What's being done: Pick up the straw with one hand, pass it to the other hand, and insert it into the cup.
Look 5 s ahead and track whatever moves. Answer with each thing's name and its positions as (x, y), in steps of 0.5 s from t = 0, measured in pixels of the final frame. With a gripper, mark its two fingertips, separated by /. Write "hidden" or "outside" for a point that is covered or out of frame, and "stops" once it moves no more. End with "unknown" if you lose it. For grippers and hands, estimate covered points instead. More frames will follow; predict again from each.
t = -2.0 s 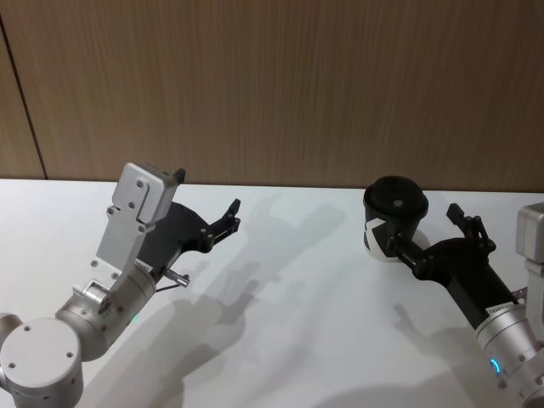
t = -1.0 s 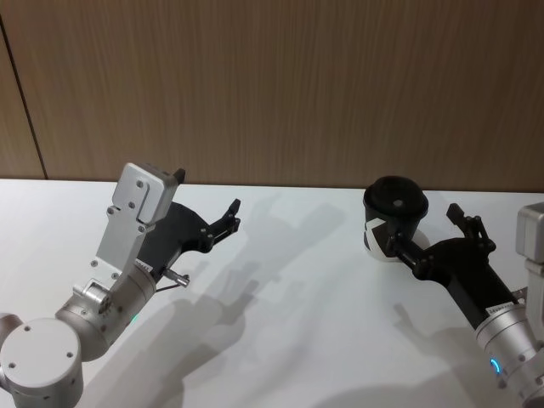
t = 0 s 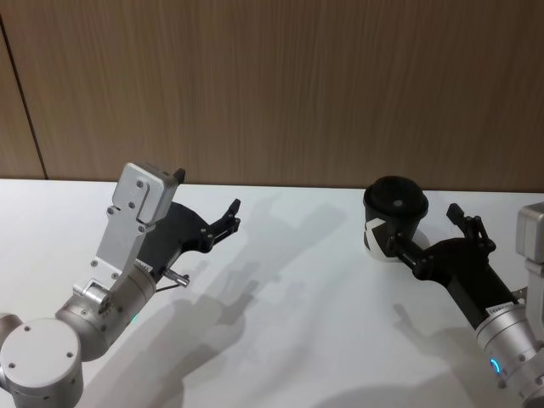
robot's left gripper: (183, 171)/(236, 202) (182, 172)/(235, 202) (174, 184)/(229, 212) (147, 208)/(204, 233) (116, 236)/(175, 253) (91, 265)/(152, 274) (86, 276)/(146, 281) (88, 271)/(147, 274) (98, 269)/(155, 272) (104, 271)/(160, 278) (109, 277)/(164, 282)

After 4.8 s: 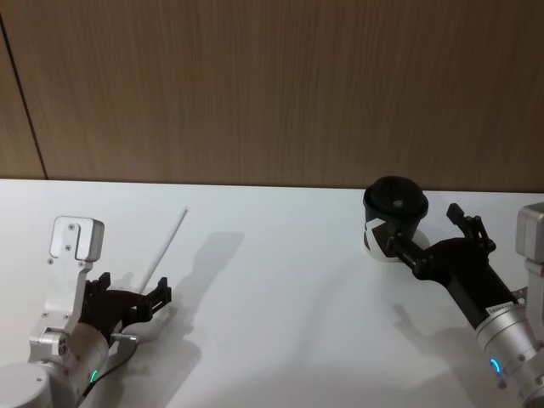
white straw: (161, 254) (161, 254) (161, 254) (161, 254) (161, 254) (161, 254) (161, 254) (160, 254) (158, 253) (157, 251) (165, 235)
robot's left gripper: (107, 275)/(162, 281) (112, 277)/(166, 281) (115, 278)/(168, 281) (114, 280)/(168, 282) (119, 281)/(159, 282) (123, 281)/(156, 283) (125, 282)/(154, 283) (130, 283)/(149, 283) (137, 285)/(140, 285) (137, 284)/(139, 285) (138, 276)/(140, 276)

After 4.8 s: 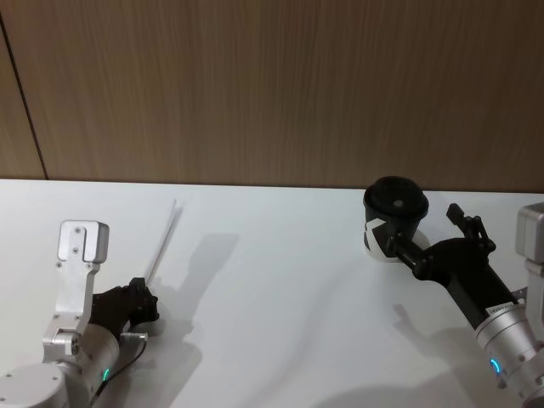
white straw: (156, 249) (177, 215) (198, 181) (218, 147) (255, 142) (283, 138) (306, 138) (322, 141) (327, 141) stops
robot's left gripper: (137, 282)/(139, 282) (140, 260)/(142, 260) (151, 219)/(153, 220) (178, 192)/(180, 193) (209, 184)/(211, 185) (234, 179)/(235, 181) (254, 180)/(256, 181) (270, 182)/(271, 184) (275, 183)/(276, 184) stops
robot's right gripper: (393, 221)/(451, 207) (393, 221)/(451, 207) (393, 221)/(451, 207) (393, 221)/(451, 207) (393, 221)/(451, 207) (393, 221)/(451, 207) (393, 221)/(451, 207) (393, 221)/(451, 207) (393, 221)/(451, 207) (389, 217)/(446, 202) (388, 197)/(442, 190)

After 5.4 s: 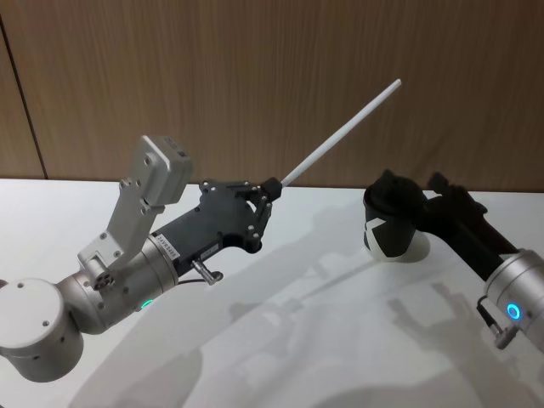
robot's right gripper: (384, 176)/(433, 177) (369, 161)/(414, 163) (365, 138)/(403, 150) (353, 126)/(387, 146) (337, 126)/(369, 146) (326, 119)/(357, 141) (322, 115)/(352, 138) (320, 114)/(350, 138) (318, 115)/(345, 137) (324, 121)/(337, 132) (333, 128)/(335, 130)

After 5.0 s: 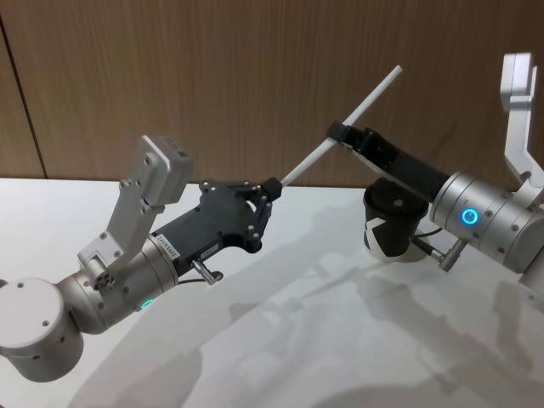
white straw: (332, 139) (332, 138) (329, 135) (338, 116) (359, 94) (381, 84) (398, 91) (417, 102) (426, 111) (428, 118) (426, 125)
robot's left gripper: (276, 183)/(278, 184) (276, 181)/(280, 185) (270, 170)/(293, 192) (260, 161)/(303, 203) stops
robot's right gripper: (333, 128)/(335, 130) (333, 129)/(335, 129) (328, 125)/(329, 126) (333, 109)/(334, 110) (358, 79)/(360, 79) (377, 73)/(379, 72) (391, 87)/(393, 86) (412, 98)/(414, 97) (422, 107)/(423, 106) (423, 113)/(425, 112) (422, 119)/(424, 118)

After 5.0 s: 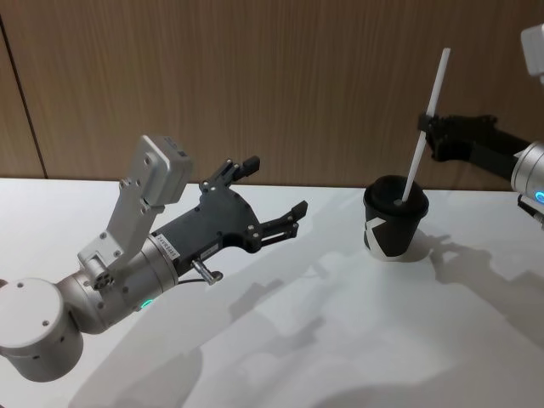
white straw: (426, 125) (421, 129) (416, 133) (412, 154) (407, 174) (402, 194) stops
robot's left gripper: (258, 160)/(304, 204) (258, 160)/(304, 204) (258, 160)/(304, 204) (258, 160)/(304, 204) (258, 160)/(304, 204) (259, 148)/(304, 192) (260, 128)/(308, 172) (265, 110)/(313, 156) (260, 97)/(310, 142) (259, 93)/(309, 138) (260, 92)/(310, 137)
robot's right gripper: (422, 119)/(424, 118) (416, 122)/(418, 122) (412, 124)/(414, 123) (398, 127)/(419, 118) (388, 131)/(428, 115) (382, 130)/(427, 110) (374, 127)/(420, 101) (366, 137)/(412, 107) (350, 147)/(396, 114) (343, 150)/(389, 116) (342, 151)/(388, 117)

